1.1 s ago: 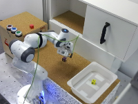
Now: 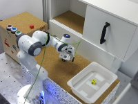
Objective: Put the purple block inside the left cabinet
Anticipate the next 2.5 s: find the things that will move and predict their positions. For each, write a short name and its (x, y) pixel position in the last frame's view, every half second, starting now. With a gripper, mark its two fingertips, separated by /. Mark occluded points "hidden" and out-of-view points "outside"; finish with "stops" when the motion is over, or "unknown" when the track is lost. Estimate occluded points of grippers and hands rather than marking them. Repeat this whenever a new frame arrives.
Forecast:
purple block: (64, 59) (64, 58) (64, 57) (64, 51) (65, 39) (65, 26)
gripper: (69, 58)/(62, 56) (69, 58)/(63, 56) (67, 57)/(64, 56) (65, 48)/(62, 48) (61, 30)/(58, 31) (64, 21)/(61, 21)

